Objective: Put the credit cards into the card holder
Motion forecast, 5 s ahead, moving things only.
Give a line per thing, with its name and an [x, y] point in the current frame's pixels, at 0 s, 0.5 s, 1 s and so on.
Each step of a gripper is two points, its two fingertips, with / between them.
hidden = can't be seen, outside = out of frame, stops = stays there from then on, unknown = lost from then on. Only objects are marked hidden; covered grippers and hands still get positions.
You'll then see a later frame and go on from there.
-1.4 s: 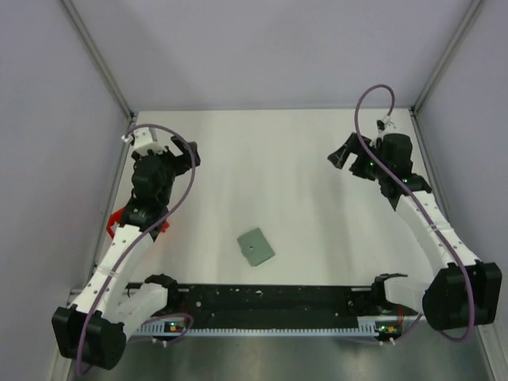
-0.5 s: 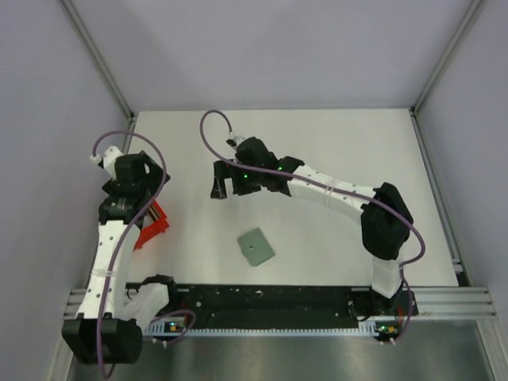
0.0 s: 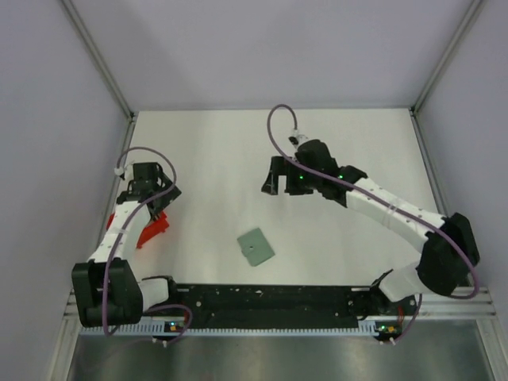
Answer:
red plastic card bin: [137, 223] [186, 209] [234, 195] [278, 187] [286, 192] [291, 194] [291, 195] stops
gold credit card with black stripe: hidden hidden hidden [270, 188] [278, 192] [283, 194] [284, 195] [287, 199] [289, 202] hidden hidden
robot's left gripper: [153, 214]/[173, 196] [189, 208]/[207, 193] [256, 183]/[275, 171] [302, 184]/[320, 174] [304, 188]/[326, 178] [265, 149]/[287, 144] [269, 173]/[289, 171] [270, 187]/[288, 184] [259, 182]/[279, 178] [226, 231]/[245, 223] [229, 244]/[245, 237]
robot's right gripper: [263, 189]/[286, 188] [298, 186]/[321, 190] [329, 190]/[353, 199] [344, 191]/[369, 202] [344, 192]/[369, 203] [312, 215]/[331, 224] [293, 208]/[311, 218] [299, 194]/[318, 205] [310, 194]/[330, 200] [281, 237]/[294, 234] [270, 249]/[283, 247]

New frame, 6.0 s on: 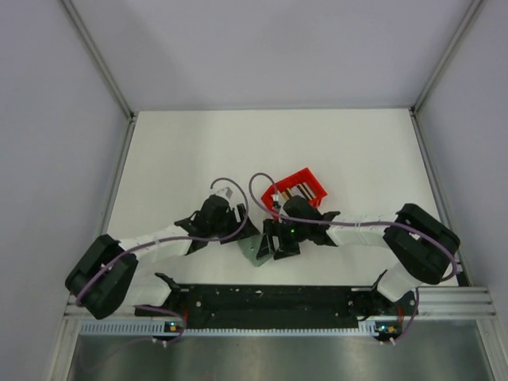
red plastic card bin: [294, 196] [292, 192] [290, 187] [296, 185] [303, 184] stops
green card holder: [256, 247] [249, 242] [243, 238] [242, 237] [242, 237] [243, 237] [243, 237] [244, 235] stops
gold credit card with black stripe: [287, 198] hidden hidden hidden hidden hidden [298, 188] stops
robot's left gripper: [241, 237]/[258, 232] [229, 248]/[243, 241] [219, 252]/[233, 245] [210, 241]/[227, 233] [210, 240]/[227, 232] [215, 239]/[231, 235] [218, 245]/[233, 241] [223, 242]/[235, 239] [226, 239]/[232, 238] [231, 237]/[235, 236] [231, 237]/[235, 236]
robot's right gripper: [257, 257]/[273, 257] [238, 231]/[256, 232] [239, 223]/[259, 219] [228, 205]/[248, 201] [258, 218]/[279, 212] [247, 228]/[258, 223] [242, 241]/[250, 238] [242, 245]/[251, 243] [243, 244]/[250, 243] [245, 237]/[251, 235] [245, 235]/[251, 234]

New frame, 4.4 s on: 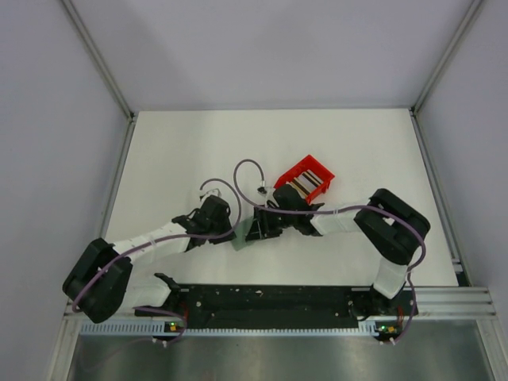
robot's left gripper: [230, 238]/[234, 236] [231, 237]/[235, 236] [231, 238]/[234, 236] [231, 238]/[234, 236] [231, 237]/[234, 236] [231, 237]/[233, 236] [232, 237]/[234, 236] [232, 236]/[234, 235] [222, 236]/[228, 233] [213, 228]/[219, 225] [209, 231]/[216, 229]
robot's right gripper: [246, 240]/[252, 238] [245, 235]/[252, 234] [245, 236]/[248, 236] [245, 238]/[248, 237] [246, 239]/[250, 239] [247, 241]/[247, 241] [245, 246]/[245, 246] [250, 257]/[251, 255] [267, 252]/[269, 250] [242, 233]/[245, 232] [255, 260]/[257, 259]

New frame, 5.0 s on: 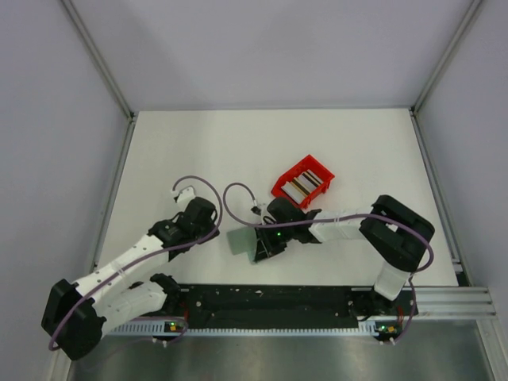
red plastic card bin: [303, 184] [303, 184] [303, 184] [302, 185] [302, 186] [302, 186] [300, 187] [299, 189] [299, 190] [297, 191] [294, 192]
robot's left gripper: [210, 231]/[216, 229] [214, 229]/[233, 223] [232, 230]/[248, 226] [225, 235]/[242, 229] [224, 228]/[243, 222] [227, 229]/[245, 223] stops
robot's right gripper: [255, 260]/[258, 259] [251, 248]/[256, 247] [249, 237]/[256, 237] [259, 219]/[271, 217] [284, 192]/[302, 185] [281, 196]/[298, 190] [280, 199]/[293, 194] [281, 198]/[291, 195] [285, 196]/[290, 194] [288, 194]/[289, 194] [291, 187]/[291, 187]

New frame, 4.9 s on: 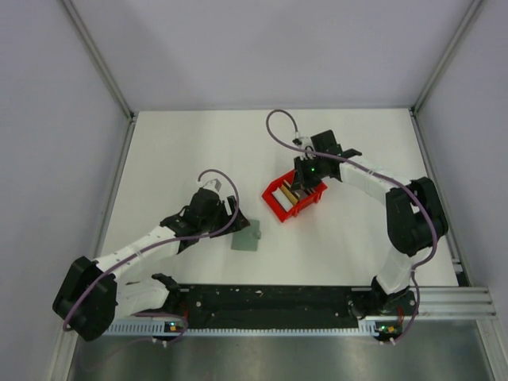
gold credit card with black stripe: [292, 190] [298, 179] [261, 215] [254, 227] [257, 231] [259, 234] [261, 233] [263, 231] [261, 232] [257, 234] [256, 231]
robot's left gripper: [230, 229]/[248, 223] [228, 230]/[246, 224] [204, 233]/[223, 222] [202, 235]/[221, 223] [213, 236]/[231, 228] [222, 242]/[237, 236] [226, 241]/[237, 237] [229, 240]/[234, 238] [225, 238]/[231, 235] [226, 240]/[226, 240] [230, 241]/[230, 241]
robot's right gripper: [291, 190]/[291, 190] [300, 174]/[300, 174] [264, 211]/[264, 211] [257, 221]/[257, 221] [266, 228]/[266, 228] [259, 234]/[259, 234] [256, 238]/[257, 238] [260, 235]/[260, 235] stops

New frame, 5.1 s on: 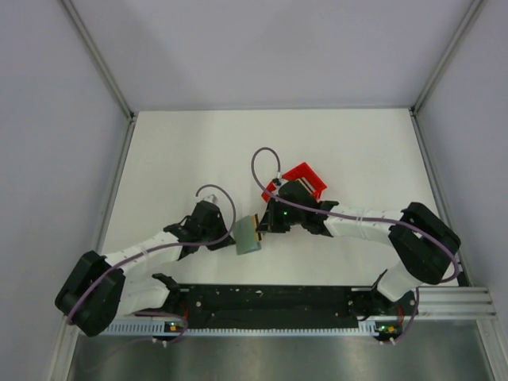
gold credit card with black stripe: [255, 229] [252, 228] [244, 234] [237, 239] [239, 237] [237, 236] [237, 235] [243, 231] [259, 218] [261, 222] [257, 227]
robot's left gripper: [233, 241]/[233, 241] [240, 238]/[240, 238] [227, 240]/[227, 240] [232, 237]/[232, 237] [232, 235]/[232, 235] [210, 240]/[224, 232] [212, 231]/[226, 224] [219, 236]/[219, 236] stops
robot's right gripper: [256, 230]/[256, 230] [253, 229]/[253, 229] [243, 238]/[243, 238] [238, 240]/[238, 240] [241, 238]/[241, 238] [240, 237]/[240, 237] [240, 237]/[240, 237] [244, 233]/[244, 233] [261, 221]/[261, 221] [263, 224]/[263, 224] [260, 227]/[260, 227]

